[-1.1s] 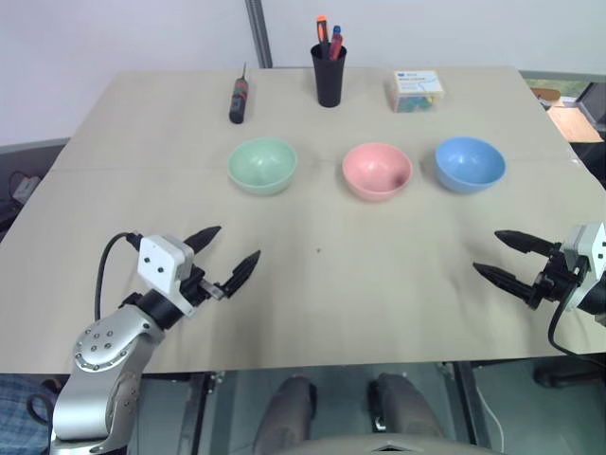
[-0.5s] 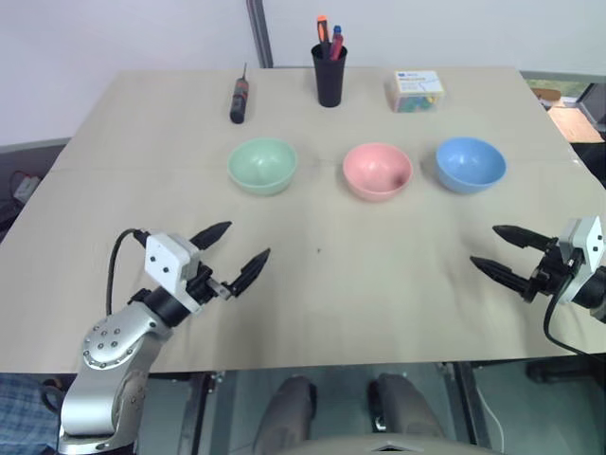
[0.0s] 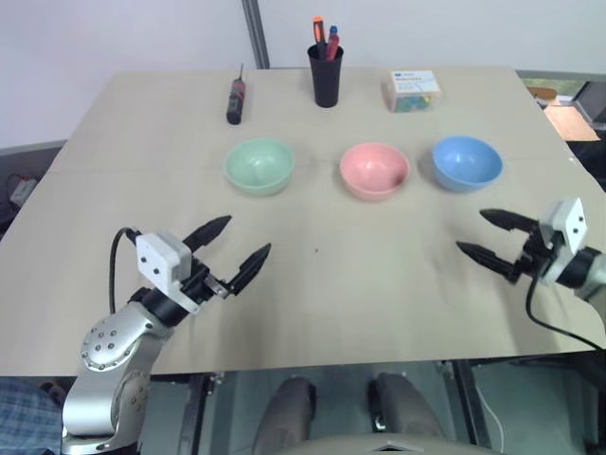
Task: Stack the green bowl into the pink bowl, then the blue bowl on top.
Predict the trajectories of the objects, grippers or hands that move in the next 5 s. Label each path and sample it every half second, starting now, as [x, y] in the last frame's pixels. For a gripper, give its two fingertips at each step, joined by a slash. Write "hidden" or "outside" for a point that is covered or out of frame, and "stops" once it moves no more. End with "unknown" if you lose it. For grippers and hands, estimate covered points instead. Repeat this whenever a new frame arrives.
pink bowl: [376, 171] [376, 171] [374, 170] [362, 179] [347, 230] [347, 238] stops
green bowl: [261, 166] [261, 166] [261, 166] [261, 166] [261, 166] [261, 166] [258, 164] [255, 163] [251, 161] [264, 161] [333, 183]
left gripper: [232, 215]/[272, 243] [235, 200]/[274, 232] [239, 205]/[279, 238] [240, 208]/[281, 243] [246, 207]/[285, 243] [247, 191]/[286, 227] [250, 183]/[283, 213] [253, 176]/[281, 200] [256, 170]/[278, 188] [274, 172]/[288, 185] [328, 198]/[338, 219]
right gripper: [479, 211]/[455, 243] [401, 171]/[384, 208] [369, 180]/[357, 208] [359, 198]/[350, 213] [350, 251]/[346, 274] [342, 239]/[348, 292] [380, 203]/[378, 254] [419, 167]/[407, 216] [449, 139]/[429, 187] [443, 141]/[424, 191] [438, 147]/[420, 196]

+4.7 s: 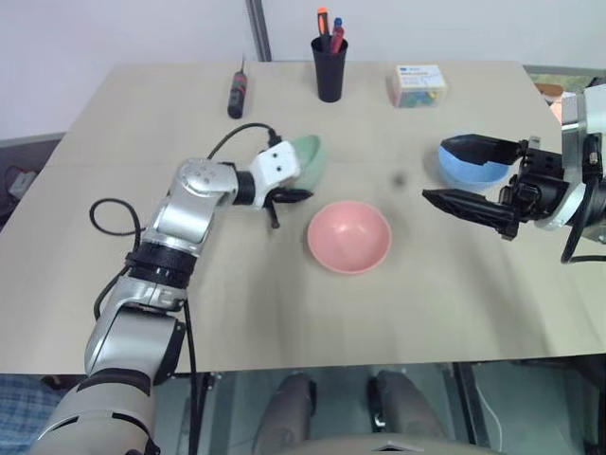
green bowl: [294, 166] [358, 194] [350, 221] [347, 232] stops
blue bowl: [470, 163] [470, 163] [470, 163] [470, 163] [464, 161] [461, 157] [427, 148] [374, 185] [346, 229] stops
left gripper: [302, 178]/[314, 194] [345, 210]/[353, 235] [353, 163]/[360, 202] [319, 128]/[332, 164] [279, 138]/[294, 171] [266, 157]/[279, 192] [253, 154]/[267, 190] [239, 148]/[255, 182] [232, 146]/[250, 178] [237, 166]/[258, 193] [244, 202]/[268, 225]
right gripper: [440, 143]/[421, 193] [437, 149]/[419, 198] [434, 154]/[417, 200] [443, 162]/[421, 199] [447, 170]/[422, 197] [447, 172]/[430, 187] [423, 167]/[407, 180] [373, 185]/[364, 209] [358, 192]/[356, 231] [425, 187]/[415, 226] [486, 209]/[472, 241]

